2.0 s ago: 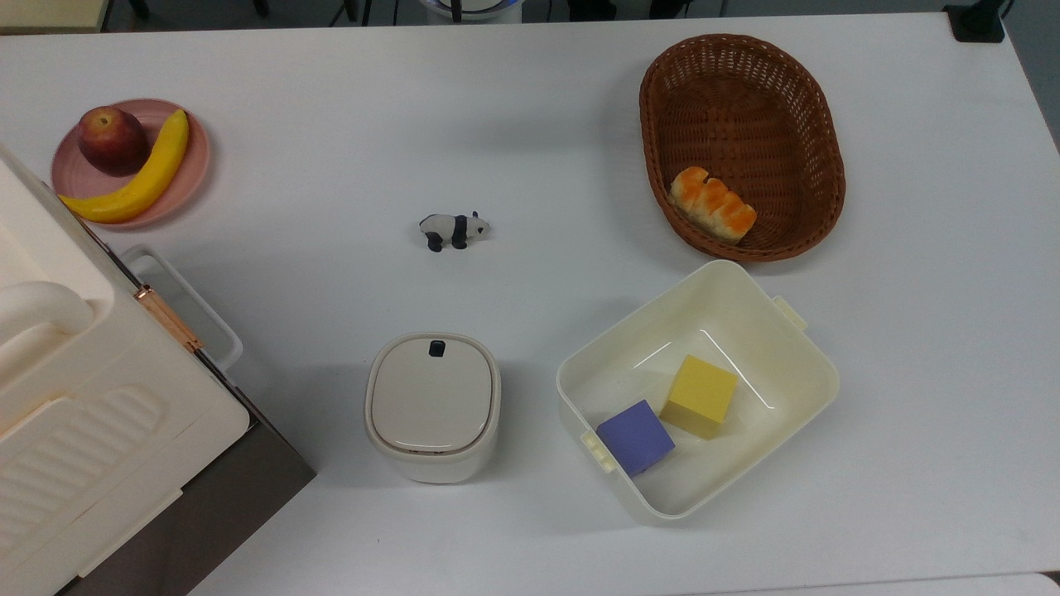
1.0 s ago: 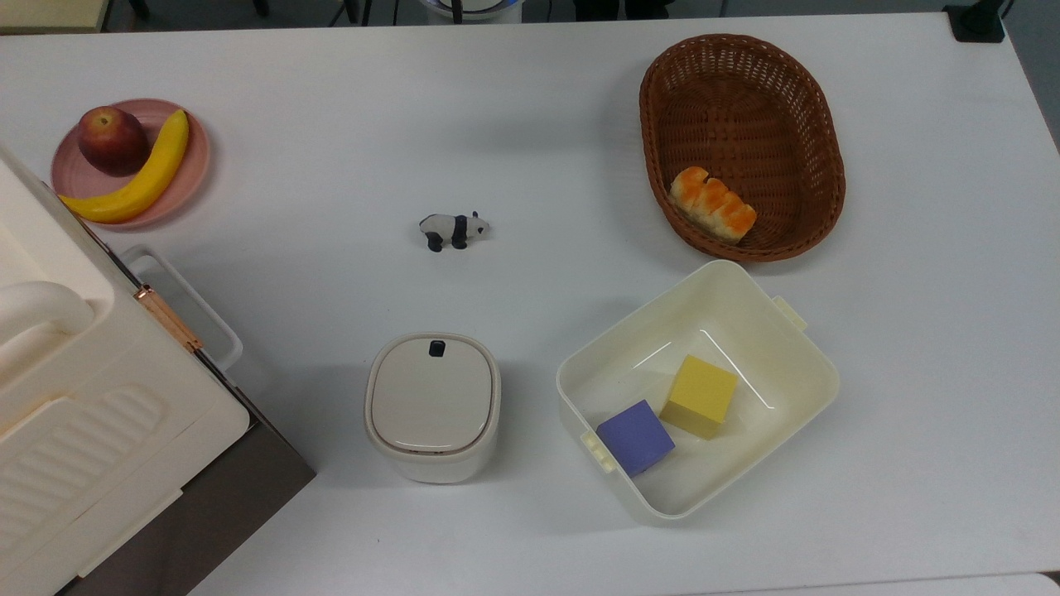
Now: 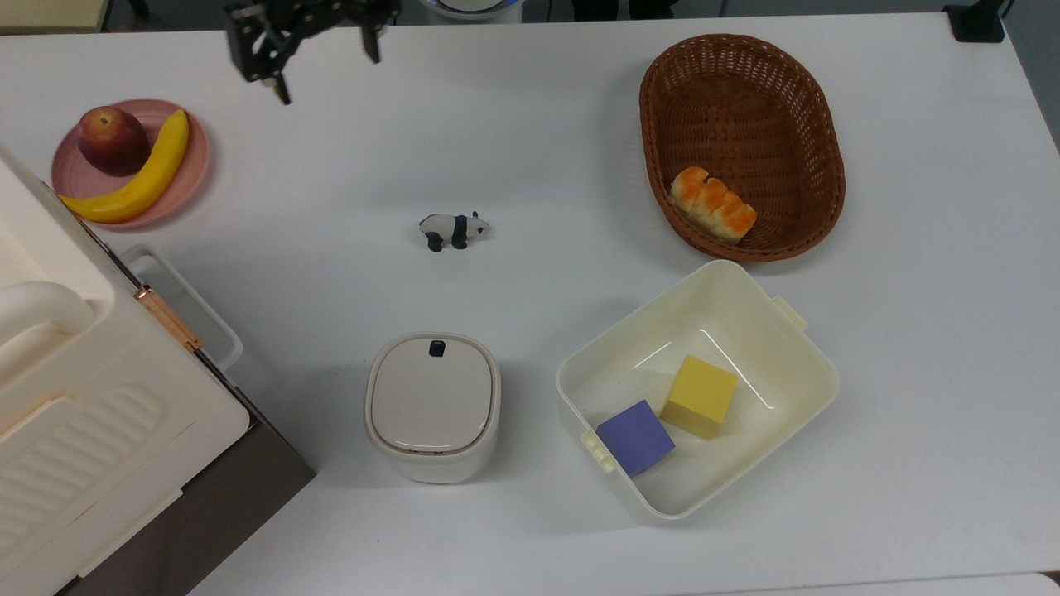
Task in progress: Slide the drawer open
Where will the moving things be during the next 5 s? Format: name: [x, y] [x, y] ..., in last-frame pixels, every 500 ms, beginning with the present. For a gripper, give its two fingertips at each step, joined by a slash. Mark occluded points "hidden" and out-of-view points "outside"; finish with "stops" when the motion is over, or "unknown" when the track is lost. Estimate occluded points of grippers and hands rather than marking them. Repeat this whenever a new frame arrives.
gripper: [288, 97]/[371, 61] [196, 190]/[283, 161] [155, 239]/[246, 215] [162, 264]/[250, 239] [159, 282]/[247, 258] [156, 284]/[244, 260] [162, 288]/[248, 263] [170, 292]/[255, 267] stops

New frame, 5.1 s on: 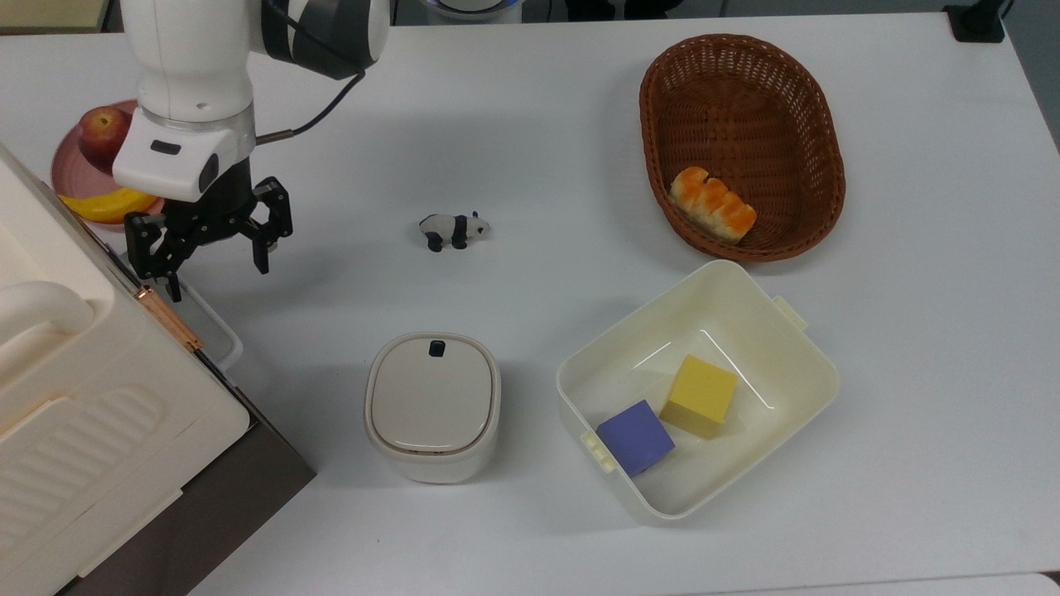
wooden drawer with white handle: [103, 372] [103, 372] [103, 372] [103, 372] [103, 372] [107, 370] [110, 367] [112, 366] [125, 356] [134, 350] [138, 346]
gripper: [178, 295]/[259, 271] [181, 299]/[258, 275] [173, 302]/[245, 282] [180, 303]/[233, 288] [178, 303]/[228, 290] [190, 302]/[216, 295] [194, 301]/[212, 296] [195, 301]/[214, 296] [211, 298]/[229, 293] [221, 290]/[238, 285] [227, 282]/[243, 277]

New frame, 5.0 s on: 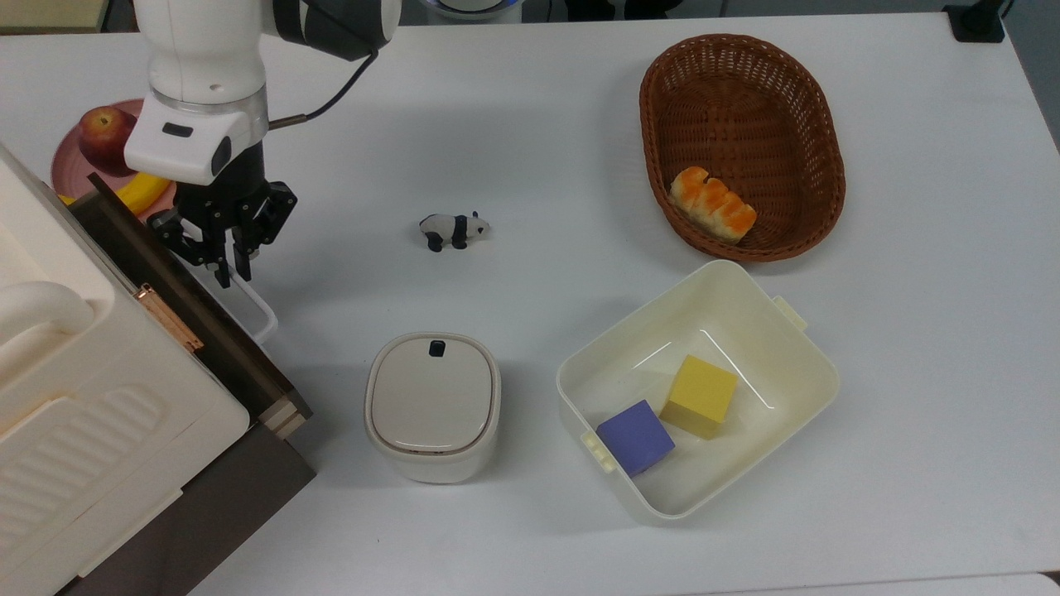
wooden drawer with white handle: [137, 346] [142, 343] [155, 333] [183, 312] [193, 305] stops
gripper: [226, 282]/[242, 277] [232, 280]/[245, 276] [242, 274]/[254, 269] [273, 253]/[284, 249] [287, 245]/[298, 241] [288, 249]/[314, 238] [288, 245]/[310, 235] [318, 191]/[358, 178] [434, 106]/[523, 100] [407, 81]/[499, 87] [389, 63]/[481, 72]

